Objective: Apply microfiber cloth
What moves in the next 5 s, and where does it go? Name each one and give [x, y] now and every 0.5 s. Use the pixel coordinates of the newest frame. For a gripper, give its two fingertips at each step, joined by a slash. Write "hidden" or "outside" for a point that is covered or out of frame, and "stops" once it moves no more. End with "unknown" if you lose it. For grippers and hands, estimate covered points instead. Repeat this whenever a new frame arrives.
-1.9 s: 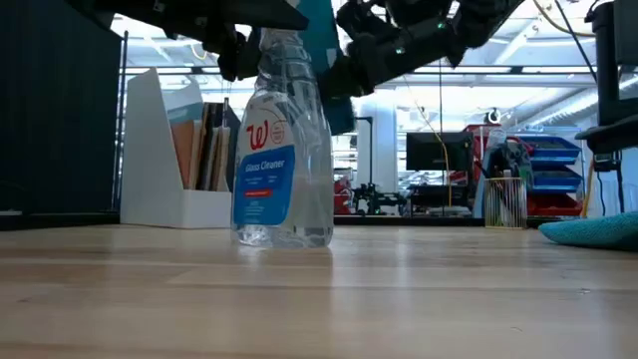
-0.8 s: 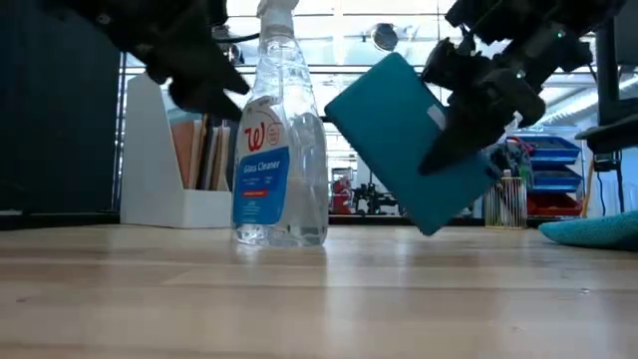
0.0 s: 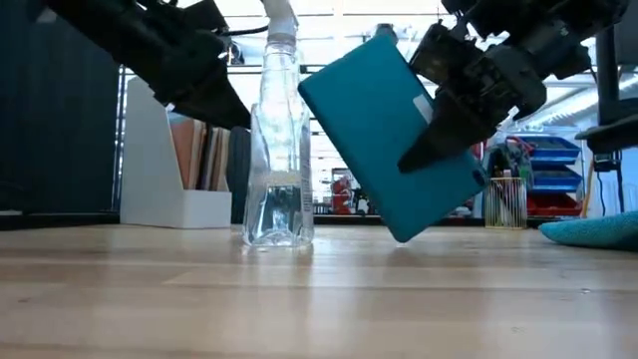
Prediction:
glass cleaner spray bottle: [279, 132] [279, 132] [279, 132] [281, 132] [283, 132] [289, 132] [291, 132] [294, 132] [298, 132] [289, 132] [262, 132]
teal tablet: [394, 138] [413, 75] [413, 69] [413, 68] [413, 68] [402, 68] [368, 71] [335, 74] [315, 73] [323, 80] [399, 86]
left gripper: [253, 126]/[251, 128] [239, 26]/[230, 60] [249, 7]/[248, 50] [268, 11]/[264, 50] [288, 20]/[281, 53] [306, 21]/[295, 53] [316, 21]/[302, 56] [317, 13]/[303, 51] [315, 15]/[302, 50] [302, 17]/[292, 50] [261, 20]/[259, 56]
right gripper: [400, 168]/[405, 158] [412, 100]/[416, 94] [412, 96]/[416, 90] [412, 95]/[416, 89] [412, 95]/[416, 89] [400, 96]/[404, 90] [365, 101]/[368, 95] [333, 102]/[334, 96] [318, 99]/[317, 93] [321, 104]/[322, 98] [404, 107]/[406, 99]

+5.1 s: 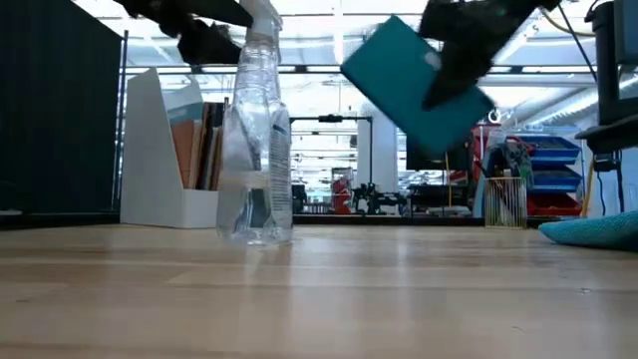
glass cleaner spray bottle: [256, 133] [255, 133] [262, 132] [267, 132] [274, 131] [287, 131] [296, 133] [298, 134] [297, 134] [303, 135] [310, 137]
teal tablet: [417, 87] [452, 72] [445, 26] [428, 19] [425, 39] [423, 51] [427, 55] [420, 62] [412, 94] [440, 153] [477, 217]
left gripper: [252, 21]/[251, 58] [229, 6]/[234, 23] [234, 0]/[231, 4] [283, 28]/[262, 32] [322, 31]/[303, 47] [344, 5]/[340, 36] [362, 0]/[345, 19] [378, 0]/[359, 14] [375, 10]/[360, 28] [383, 65]/[367, 82] [395, 131]/[377, 145]
right gripper: [424, 108]/[426, 99] [458, 97]/[459, 90] [437, 44]/[440, 44] [414, 33]/[417, 37] [411, 52]/[415, 56] [407, 59]/[411, 63] [408, 64]/[413, 68] [427, 46]/[435, 74] [553, 120]/[528, 111] [608, 137]/[567, 129] [636, 135]/[590, 142]

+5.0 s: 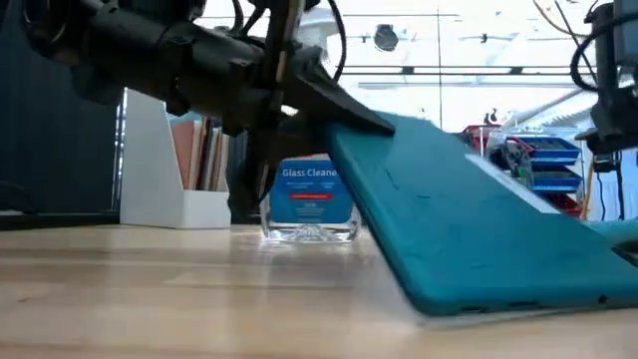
teal tablet: [477, 217] [478, 221] [488, 227] [506, 241] [489, 251] [471, 260] [458, 271] [453, 285] [447, 299] [445, 304] [445, 304]
blue microfiber cloth: [610, 232] [610, 232] [610, 232] [610, 232] [612, 231] [615, 230] [614, 230] [608, 230] [602, 231] [599, 231] [597, 231]
left gripper: [395, 131]/[377, 145] [399, 165]/[379, 177] [404, 159]/[384, 175] [406, 152]/[385, 183] [407, 149]/[387, 186] [409, 145]/[389, 188] [410, 147]/[392, 191] [410, 155]/[395, 194] [410, 162]/[398, 197] [402, 183]/[396, 204] [388, 213]/[390, 213]
right gripper: [636, 135]/[590, 142] [636, 162]/[598, 147] [636, 165]/[598, 146] [636, 165]/[630, 155] [589, 176]/[604, 181] [540, 188]/[579, 207] [524, 196]/[562, 212] [557, 196]/[557, 184] [591, 197]/[553, 156] [613, 203]/[575, 162] [629, 212]/[614, 190]

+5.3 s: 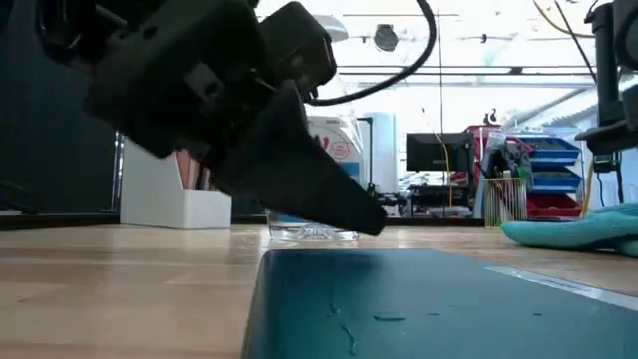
teal tablet: [445, 304] [459, 304] [477, 304] [448, 302] [470, 298] [469, 294] hidden hidden hidden hidden hidden
blue microfiber cloth: [596, 231] [545, 239] [464, 249] [453, 241] [449, 221] [434, 224] [436, 223] [438, 222] [443, 229] [454, 247] [513, 260]
left gripper: [380, 230]/[386, 218] [385, 249]/[392, 239] [393, 248]/[398, 239] [393, 248]/[398, 239] [395, 247]/[400, 238] [397, 246]/[402, 238] [395, 246]/[400, 238] stops
right gripper: [636, 217]/[636, 207] [539, 217]/[541, 206] [373, 214]/[379, 201] [388, 159]/[390, 148] [404, 132]/[399, 118] [357, 184]/[360, 171] [372, 158]/[373, 143] [387, 132]/[386, 115] [415, 121]/[413, 105] [464, 133]/[462, 120] [556, 163]/[554, 153]

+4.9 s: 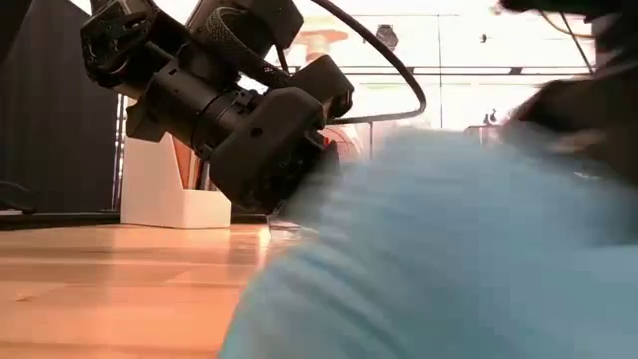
teal tablet: hidden [498, 279] [497, 279] [492, 279] [490, 279] [492, 279] [522, 267] [547, 222] [474, 169] [337, 137] [281, 136]
blue microfiber cloth: [464, 261] [603, 243] [623, 222] [621, 236] [620, 238] [625, 242] [628, 242] hidden hidden [606, 244] [606, 244]
left gripper: [391, 245]/[397, 237] [393, 244]/[399, 235] [391, 227]/[397, 218] [383, 139]/[389, 131] [349, 241]/[362, 217] [383, 278]/[393, 246] [412, 277]/[417, 247] [397, 249]/[399, 225] [314, 180]/[324, 159] [208, 65]/[218, 57] outside
right gripper: [503, 142]/[500, 132] [636, 197]/[636, 186] outside outside [491, 167]/[511, 221] [492, 197]/[512, 245] [518, 201]/[527, 233] [542, 185]/[542, 200] [458, 174]/[466, 177] [328, 164]/[336, 153] [272, 172]/[280, 158]

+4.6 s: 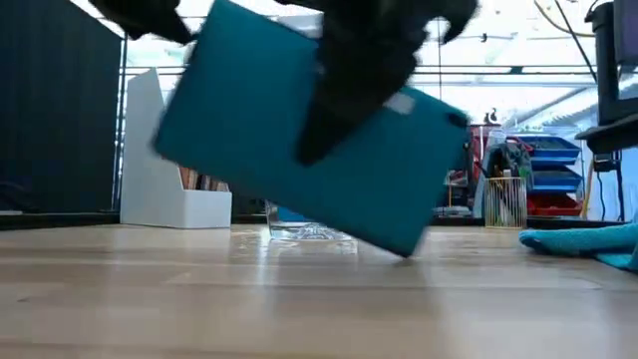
teal tablet: [310, 131] [273, 137] [251, 141] [249, 142] [224, 161] [194, 182] [180, 188] [163, 202] [120, 236] [112, 243] [112, 243]
left gripper: [187, 42]/[197, 37] outside outside [186, 83]/[178, 66] [164, 125]/[157, 113] [122, 162]/[122, 149] [107, 178]/[110, 163] [99, 184]/[110, 146] [77, 200]/[111, 103] [62, 191]/[100, 88] [100, 113]/[113, 44]
right gripper: [302, 163]/[310, 149] [264, 174]/[273, 160] [241, 180]/[250, 167] [237, 179]/[246, 166] [247, 133]/[256, 122] [253, 125]/[264, 115] [241, 203]/[262, 194] [248, 243]/[282, 235] [249, 256]/[291, 249] [373, 145]/[378, 127] [499, 112]/[494, 97]

